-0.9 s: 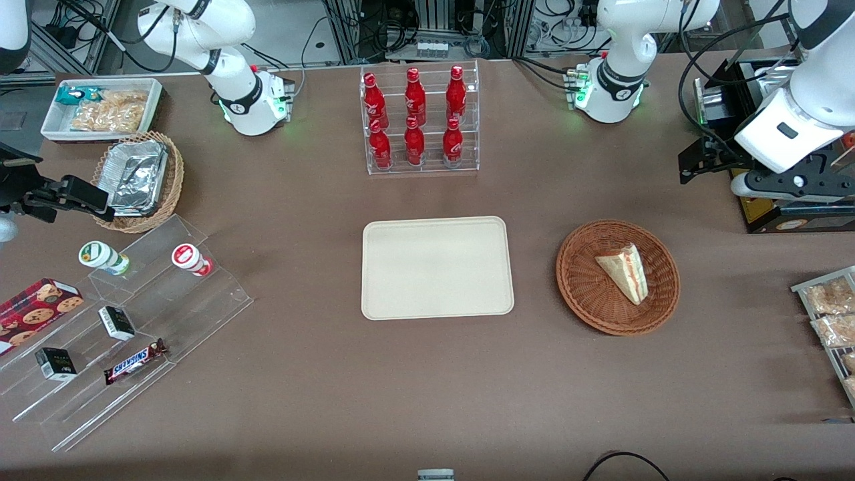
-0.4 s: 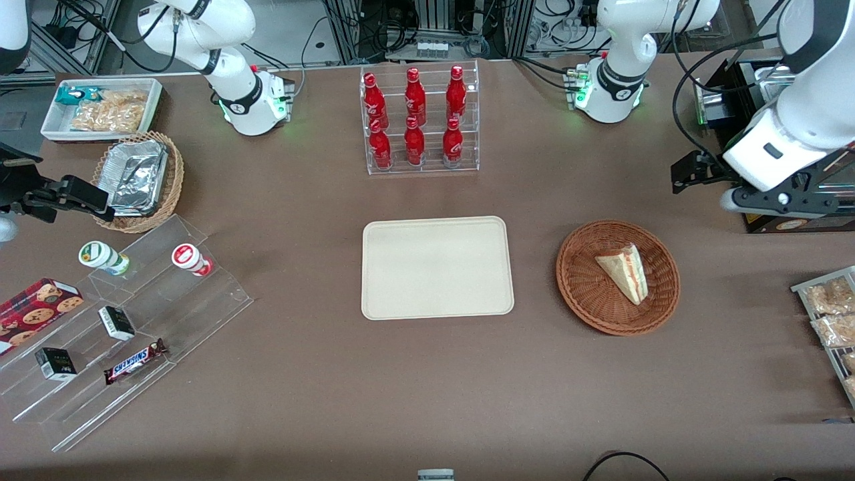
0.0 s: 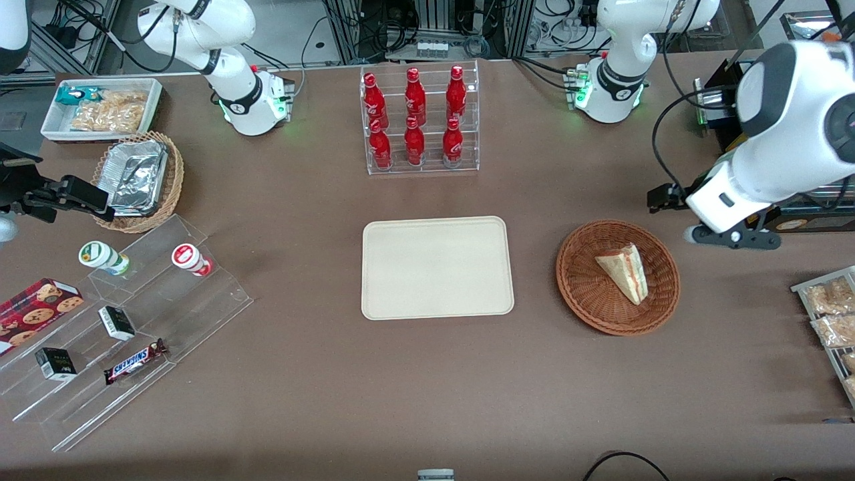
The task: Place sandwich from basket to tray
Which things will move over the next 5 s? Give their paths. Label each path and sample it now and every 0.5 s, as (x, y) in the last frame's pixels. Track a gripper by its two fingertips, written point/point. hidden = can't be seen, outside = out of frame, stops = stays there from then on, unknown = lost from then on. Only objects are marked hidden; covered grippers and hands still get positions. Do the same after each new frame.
triangular sandwich: (624, 273) (624, 273) (624, 273) (625, 274) (626, 276) (615, 280) (560, 281) (496, 274) (437, 267) stops
gripper: (654, 208)/(702, 212) (627, 235)/(668, 239) (619, 251)/(654, 241) (618, 267)/(641, 245) (616, 267)/(632, 251) (622, 267)/(630, 261) (553, 259)/(561, 257) (465, 245)/(470, 244) (434, 245)/(439, 244) (425, 254)/(442, 251) (421, 243)/(460, 236)

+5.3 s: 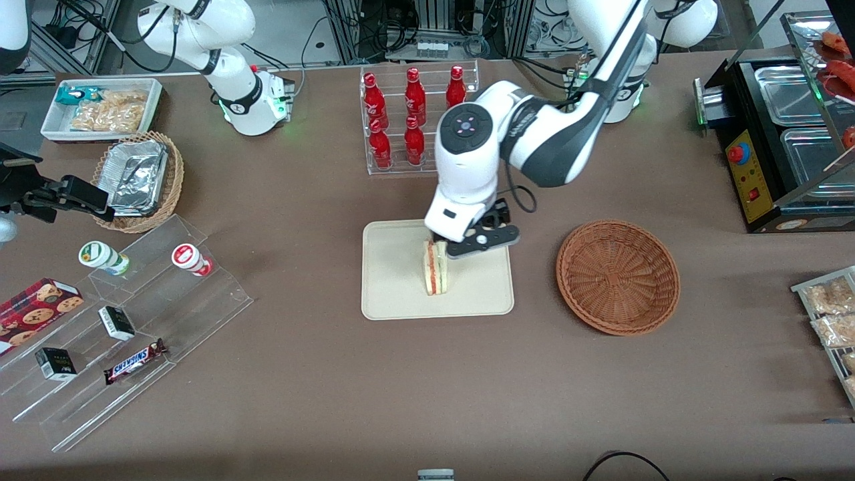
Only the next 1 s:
gripper: (451, 243)/(492, 232) (520, 258)/(563, 246) (596, 222)/(644, 217)

